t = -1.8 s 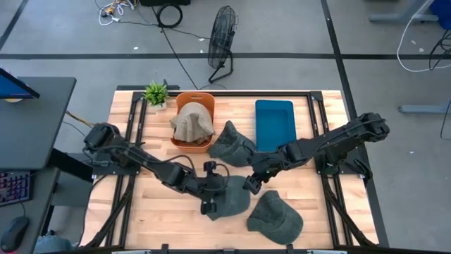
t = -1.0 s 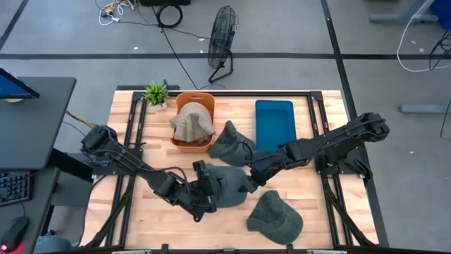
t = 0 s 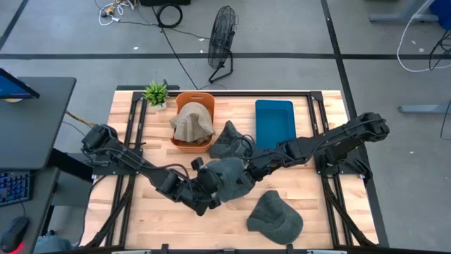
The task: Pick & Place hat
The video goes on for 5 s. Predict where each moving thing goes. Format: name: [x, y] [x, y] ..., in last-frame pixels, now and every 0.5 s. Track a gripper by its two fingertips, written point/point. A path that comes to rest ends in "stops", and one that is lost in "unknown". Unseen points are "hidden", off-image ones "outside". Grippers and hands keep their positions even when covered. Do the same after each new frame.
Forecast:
dark green cap: [227, 179] [233, 156] [269, 115] [289, 109] [281, 117] [280, 118] [278, 122] [277, 125] stops
robot's left gripper: [221, 175]/[223, 179] [215, 165]/[220, 175] [214, 160]/[218, 169] [215, 153]/[220, 161] [215, 150]/[221, 158] [215, 150]/[221, 158] [215, 150]/[221, 158] [216, 150]/[221, 158] [216, 151]/[222, 159] [216, 151]/[222, 159] [217, 147]/[222, 155]
robot's right gripper: [237, 182]/[238, 182] [240, 167]/[241, 167] [279, 118]/[279, 118] [286, 118]/[286, 119] [281, 121]/[282, 122] [280, 121]/[281, 124] [267, 122]/[270, 127] [260, 132]/[263, 136] [261, 128]/[263, 130] [291, 123]/[291, 123] [297, 117]/[297, 117]

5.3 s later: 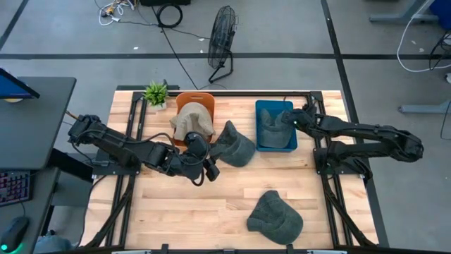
dark green cap: [232, 145] [232, 145] [232, 145] [232, 145] [232, 145] [232, 145] [232, 145] [232, 146] [231, 147] [231, 153] [242, 143]
robot's left gripper: [217, 145]/[222, 153] [217, 145]/[222, 153] [217, 147]/[222, 155] [218, 150]/[223, 158] [214, 145]/[219, 153] [204, 143]/[208, 151] stops
robot's right gripper: [293, 117]/[294, 117] [284, 118]/[284, 118] [276, 116]/[276, 116] [262, 124]/[262, 123] [243, 144]/[247, 139] [225, 151]/[230, 146] [228, 140]/[235, 136] [233, 137]/[239, 135] [232, 140]/[238, 138] [232, 145]/[233, 145] [247, 134]/[248, 134]

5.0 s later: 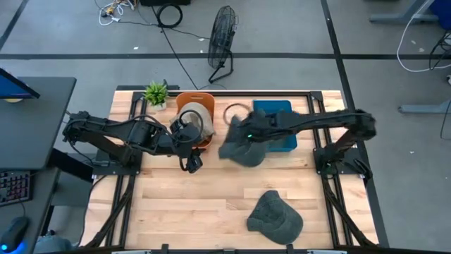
dark green cap: [242, 143] [279, 126] [276, 131] [272, 131] stops
robot's right gripper: [247, 134]/[248, 134] [289, 113]/[289, 113] [284, 127]/[285, 127] [280, 126]/[282, 127] [277, 116]/[282, 118] [266, 129]/[267, 129] [264, 131]/[264, 131] [264, 133]/[264, 133] [268, 155]/[268, 154] [279, 194]/[279, 187] [284, 233]/[277, 223]

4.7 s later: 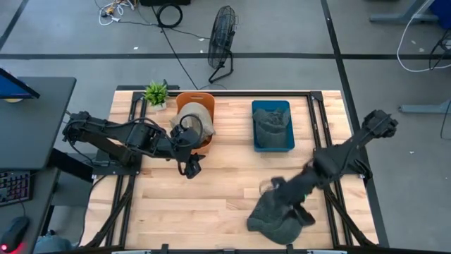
dark green cap: [275, 218] [275, 218] [273, 217] [278, 216] [279, 180] [279, 134] [276, 127] stops
robot's right gripper: [281, 219]/[275, 209] [283, 233]/[276, 224] [278, 228]/[273, 219] [282, 225]/[281, 224] [280, 190]/[280, 189] [276, 128]/[276, 127] [269, 127]/[269, 127] [266, 135]/[266, 135] [266, 139]/[269, 135] [255, 130]/[257, 124] [246, 118]/[246, 118]

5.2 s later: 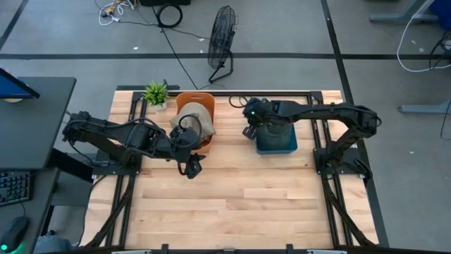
robot's left gripper: [201, 148]/[205, 157] [201, 148]/[205, 157] [201, 148]/[205, 157] [201, 148]/[205, 157] [201, 148]/[205, 157] [201, 148]/[205, 157] [201, 148]/[205, 156] [186, 137]/[190, 144] [169, 140]/[171, 146] [166, 137]/[167, 142] [160, 128]/[161, 133]
robot's right gripper: [248, 120]/[248, 120] [260, 118]/[260, 118] [253, 125]/[253, 125] [266, 117]/[266, 117] [288, 120]/[288, 120] [278, 125]/[278, 125] [275, 116]/[275, 116] [268, 117]/[268, 117] [283, 133]/[283, 133] [291, 143]/[291, 143] [301, 146]/[301, 146]

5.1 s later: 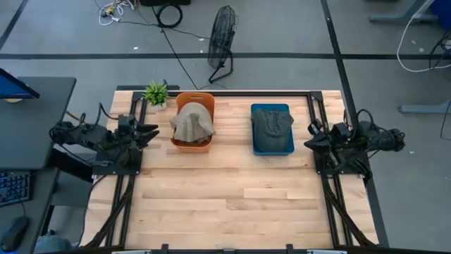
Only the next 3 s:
robot's left gripper: [159, 127]/[160, 132] [163, 129]/[165, 133] [170, 134]/[171, 138] [172, 137]/[173, 141] stops
robot's right gripper: [304, 145]/[304, 145] [300, 151]/[300, 151] [291, 153]/[291, 153] [289, 149]/[289, 149] [285, 147]/[285, 146] [282, 150]/[282, 149] [282, 150]/[282, 149]

